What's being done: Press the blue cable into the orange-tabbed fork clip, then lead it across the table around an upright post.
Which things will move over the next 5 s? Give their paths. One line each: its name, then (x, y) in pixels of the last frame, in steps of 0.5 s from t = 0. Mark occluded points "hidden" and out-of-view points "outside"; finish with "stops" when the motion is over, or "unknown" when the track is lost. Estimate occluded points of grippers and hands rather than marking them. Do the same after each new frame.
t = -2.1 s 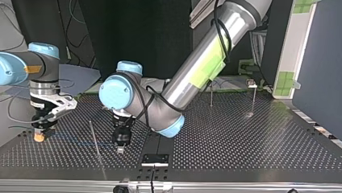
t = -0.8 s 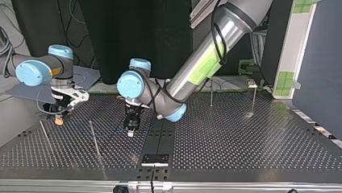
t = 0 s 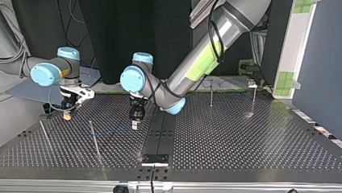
robot's left gripper: (136, 125) (135, 125) (136, 126) (135, 127) (134, 128) (135, 131) (136, 132) (136, 131) (136, 131) (133, 128) (116, 122)
robot's right gripper: (70, 114) (77, 109) (77, 106) (80, 101) (86, 95) (85, 90) (84, 84) (86, 83) (87, 77) stops

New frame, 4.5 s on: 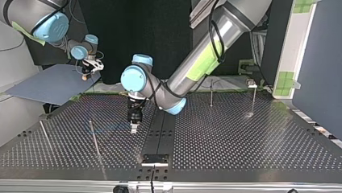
robot's left gripper: (133, 128) (116, 122) (104, 116) (99, 120) (96, 118) (99, 118) (107, 117) (115, 117) (116, 117) (116, 117) (118, 115)

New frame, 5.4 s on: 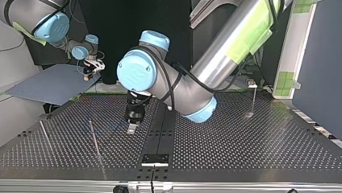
robot's left gripper: (130, 126) (153, 143) (159, 145) (164, 141) (162, 126) (165, 115) (168, 105) (171, 95) (175, 85) (179, 76) (185, 64)

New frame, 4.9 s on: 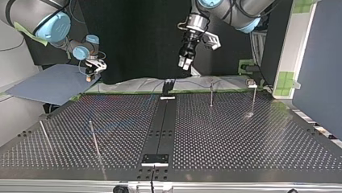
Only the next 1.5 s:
robot's left gripper: (183, 67) (190, 55) (193, 50) (193, 50)

